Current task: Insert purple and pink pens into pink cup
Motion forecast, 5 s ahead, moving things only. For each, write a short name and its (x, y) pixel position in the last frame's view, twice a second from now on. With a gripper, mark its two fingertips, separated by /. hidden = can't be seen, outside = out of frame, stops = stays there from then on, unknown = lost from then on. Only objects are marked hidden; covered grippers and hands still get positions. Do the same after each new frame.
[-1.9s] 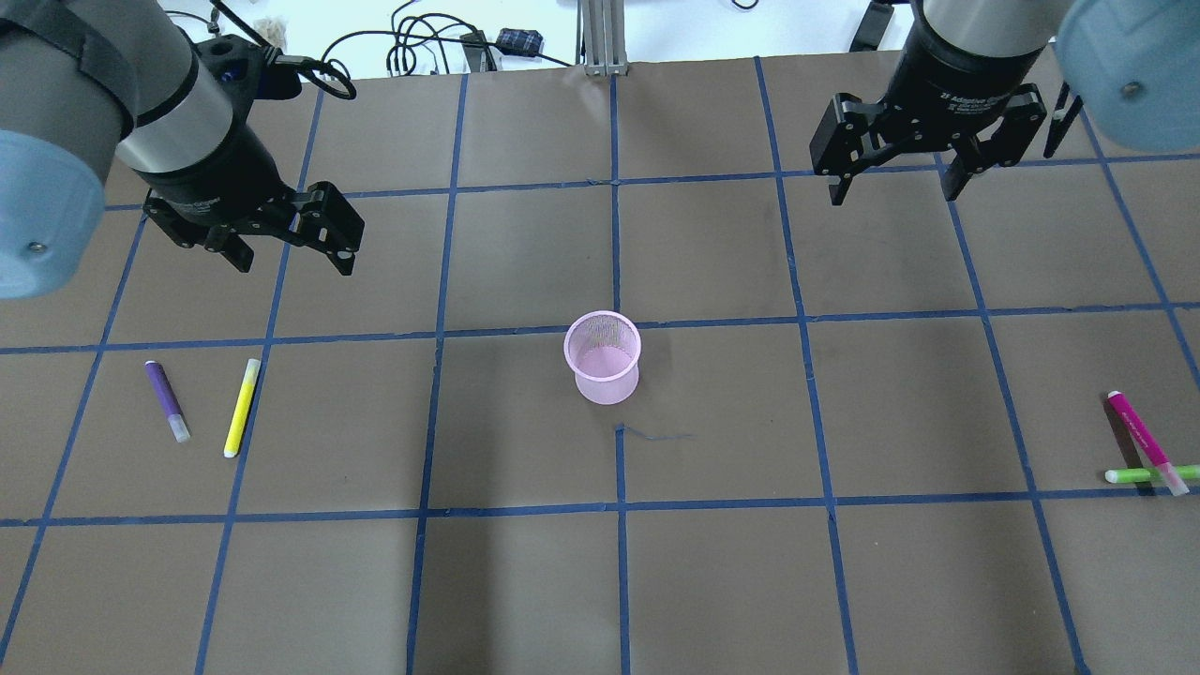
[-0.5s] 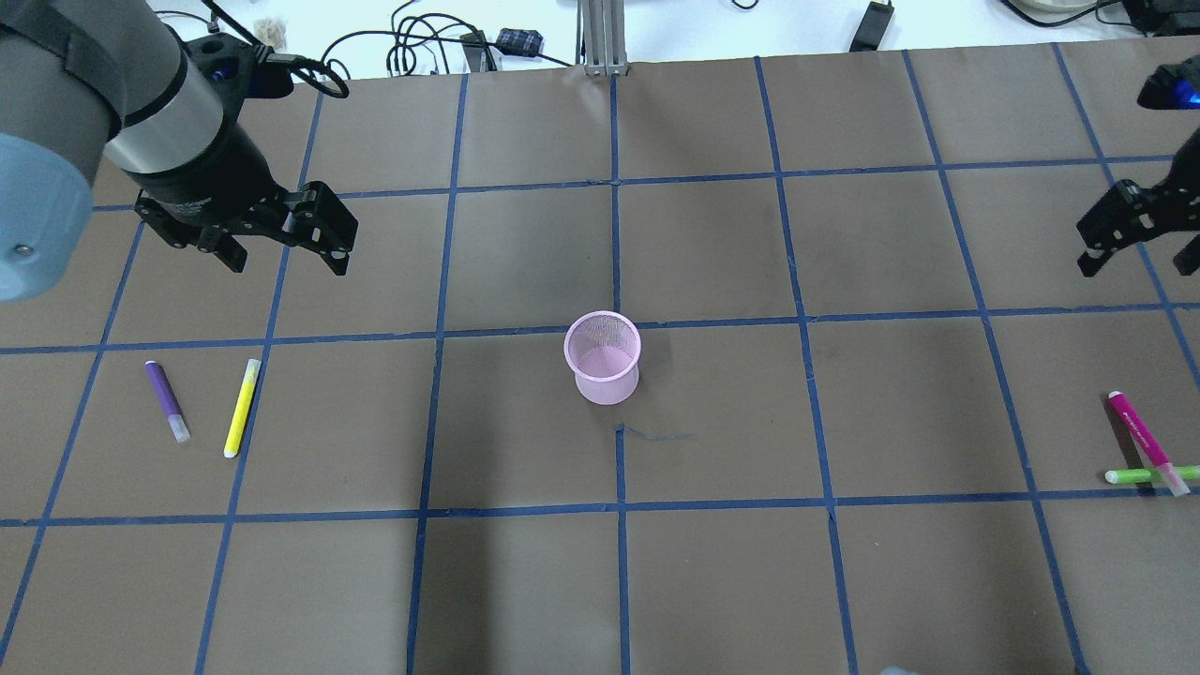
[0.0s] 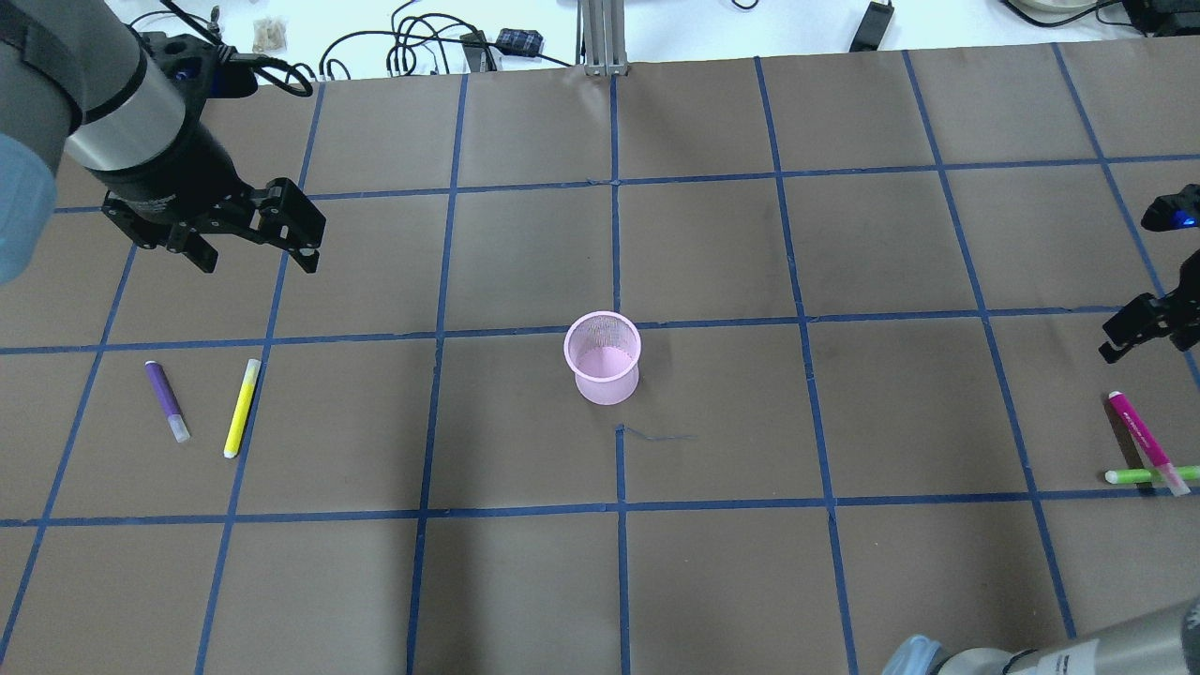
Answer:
pink pen: (1148, 443) (1148, 443) (1148, 443) (1148, 443) (1148, 443) (1148, 443) (1148, 445) (1077, 360) (982, 245) (774, 223) (645, 263)
robot's left gripper: (219, 265)/(312, 265) (141, 272)/(230, 268) (94, 308)/(179, 294) (58, 321)/(139, 300) (51, 342)/(125, 315) (71, 356)/(140, 326) (97, 368)/(162, 339) (119, 378)/(175, 353) (137, 381)/(177, 364) (145, 379)/(172, 367) (148, 373)/(163, 366)
robot's right gripper: (1109, 354)/(1176, 343) (1086, 393)/(1143, 382) (1103, 417)/(1151, 409) (1113, 421)/(1140, 417) (1113, 423)/(1139, 418) (1111, 428)/(1135, 424) (1120, 431)/(1132, 429) (1129, 382)/(1141, 379) (981, 228)/(993, 222) (750, 199)/(762, 189) (609, 259)/(621, 249)

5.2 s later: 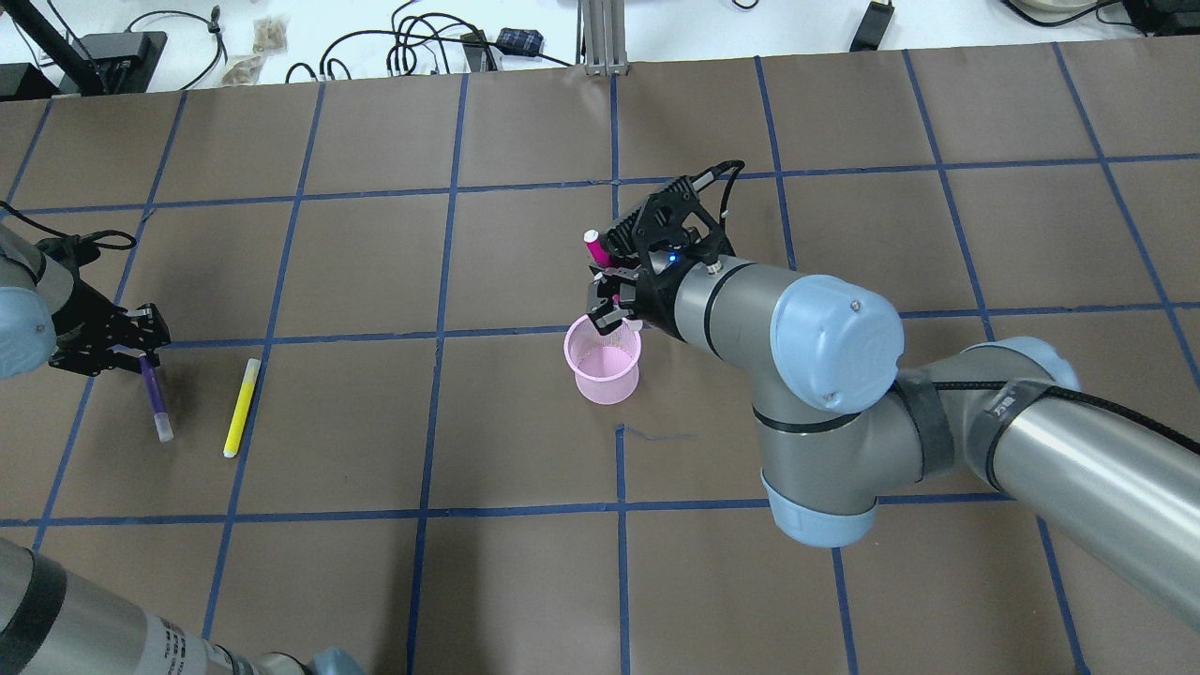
pink pen: (613, 281) (596, 285) (593, 306) (602, 347) (602, 347) (602, 347) (602, 347) hidden hidden hidden hidden
purple pen: (156, 396) (131, 350) (164, 271) (233, 223) (332, 203) (460, 223) (538, 255) hidden hidden hidden hidden
robot's left gripper: (143, 369)/(159, 362) (113, 327)/(130, 321) (151, 237)/(170, 231) (213, 187)/(232, 181) (300, 163)/(319, 155) (428, 184)/(445, 173) (501, 240)/(514, 226) (516, 277)/(528, 262) (527, 294)/(538, 278) (544, 307)/(555, 292) (550, 312)/(562, 297)
robot's right gripper: (596, 269)/(608, 260) (580, 266)/(592, 257) (574, 289)/(587, 280) (560, 314)/(598, 296) (622, 246)/(691, 223) (787, 201)/(870, 187) (849, 213)/(944, 193) (849, 214)/(945, 195) (847, 216)/(943, 197) (837, 209)/(931, 193) (835, 203)/(928, 188)

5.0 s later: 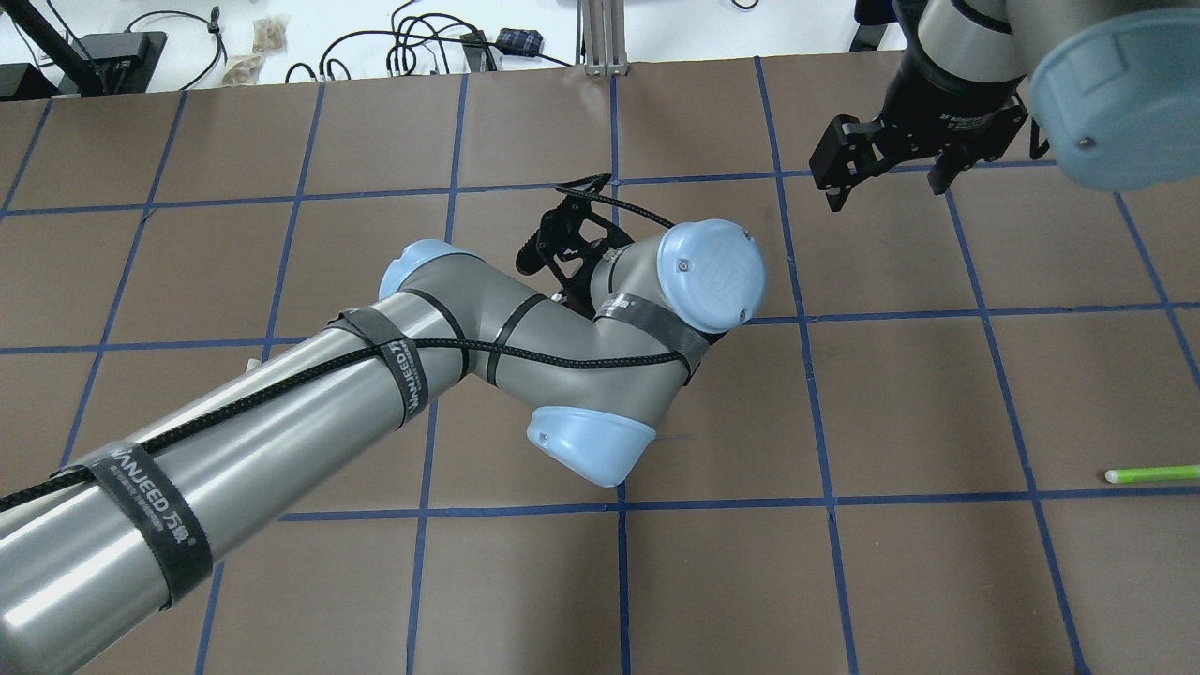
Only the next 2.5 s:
robot's left gripper: (550, 311)/(562, 297) (545, 308)/(556, 293) (544, 319)/(564, 295) (528, 317)/(581, 267) (461, 265)/(536, 241) (363, 216)/(449, 208)

